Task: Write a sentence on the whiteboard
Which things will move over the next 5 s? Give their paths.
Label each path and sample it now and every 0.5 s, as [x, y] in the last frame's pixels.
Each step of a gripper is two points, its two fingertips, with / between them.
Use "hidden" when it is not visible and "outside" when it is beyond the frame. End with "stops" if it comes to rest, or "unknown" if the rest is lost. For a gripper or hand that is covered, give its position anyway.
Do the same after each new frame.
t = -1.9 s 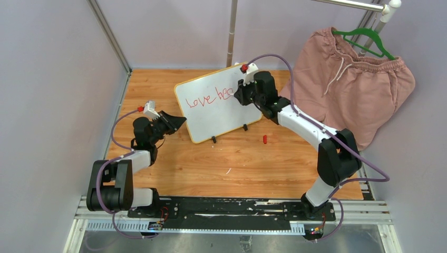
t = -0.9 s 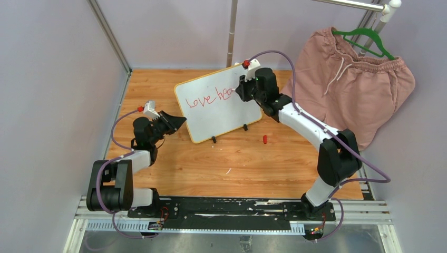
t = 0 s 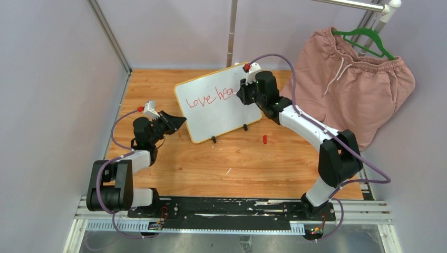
red whiteboard marker: [239, 95] [242, 89] [240, 83] [240, 83] [241, 91] [244, 96] [243, 93] [243, 90] stops
robot's right gripper: [239, 93]/[240, 92] [241, 87]/[242, 87] [239, 81]/[240, 80] [239, 82]/[240, 82] [240, 89]/[241, 88] [244, 94]/[245, 94] [244, 88]/[245, 88] [242, 89]/[243, 88] [245, 89]/[246, 88] [246, 86]/[247, 86] [244, 85]/[245, 85]

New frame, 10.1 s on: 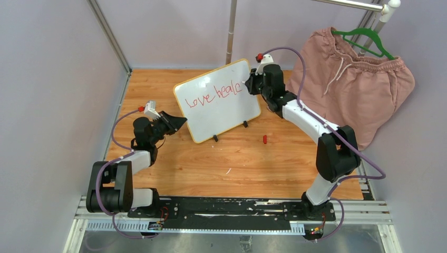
red whiteboard marker: [248, 84] [248, 86] [249, 88] [250, 89] [250, 89] [250, 89] [242, 91] [225, 104] [215, 112] [217, 112] [217, 115]
robot's right gripper: [246, 83]/[247, 82] [246, 85]/[247, 85] [249, 86]/[250, 86] [250, 88]/[251, 88] [249, 89]/[250, 89] [248, 90]/[250, 89] [243, 87]/[244, 87] [221, 102]/[222, 102] [213, 111]/[214, 110] [215, 110]/[216, 109] [215, 113]/[216, 113]

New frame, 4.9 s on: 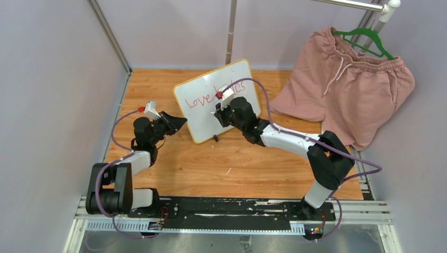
red whiteboard marker: [217, 115] [218, 118] [218, 118] [216, 119] [215, 122] [217, 125] [218, 122] [218, 117] [218, 118] [220, 118] [222, 115]
robot's right gripper: [215, 113]/[216, 113] [217, 117]/[218, 116] [217, 116]/[218, 115] [214, 118]/[215, 117] [213, 119]/[214, 119] [216, 123]/[217, 123] [218, 121]/[219, 121] [217, 114]/[218, 114] [218, 117]/[219, 117] [220, 119]/[221, 119] [221, 113]/[222, 112]

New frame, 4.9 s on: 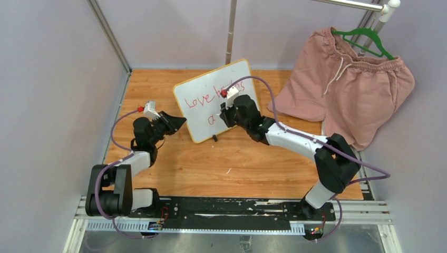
red whiteboard marker: [222, 116] [220, 109] [220, 114] [223, 121] [228, 115] [223, 108] [224, 106] [225, 107] [226, 111] [228, 115] [230, 117]
robot's right gripper: [221, 114]/[222, 114] [218, 105]/[219, 105] [218, 108]/[219, 107] [222, 120]/[223, 119] [227, 115]/[228, 114] [222, 106]/[223, 106] [224, 104]/[225, 103] [223, 104]/[224, 103] [225, 109]/[226, 109] [227, 114]/[229, 114] [229, 116]/[230, 115]

